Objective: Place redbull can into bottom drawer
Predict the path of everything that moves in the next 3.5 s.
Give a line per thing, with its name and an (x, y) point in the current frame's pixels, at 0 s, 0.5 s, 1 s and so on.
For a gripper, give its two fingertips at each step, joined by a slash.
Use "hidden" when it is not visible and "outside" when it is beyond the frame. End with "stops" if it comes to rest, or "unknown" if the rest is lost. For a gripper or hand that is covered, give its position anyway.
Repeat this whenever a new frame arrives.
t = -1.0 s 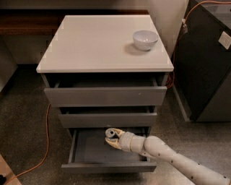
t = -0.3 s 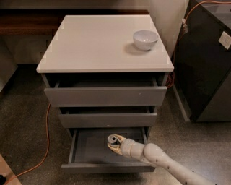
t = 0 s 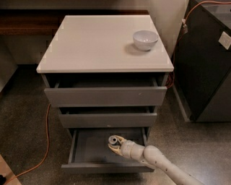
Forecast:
Red Bull can: (113, 142) (114, 142) (114, 142) (113, 142) (110, 141) (107, 141) (105, 142) (104, 144)
robot gripper: (113, 136)/(109, 145) (113, 136)/(109, 145) (113, 137)/(109, 145) (112, 137)/(108, 145) (109, 136)/(105, 144) (106, 136)/(102, 144) (105, 138)/(101, 145) (104, 139)/(100, 148)

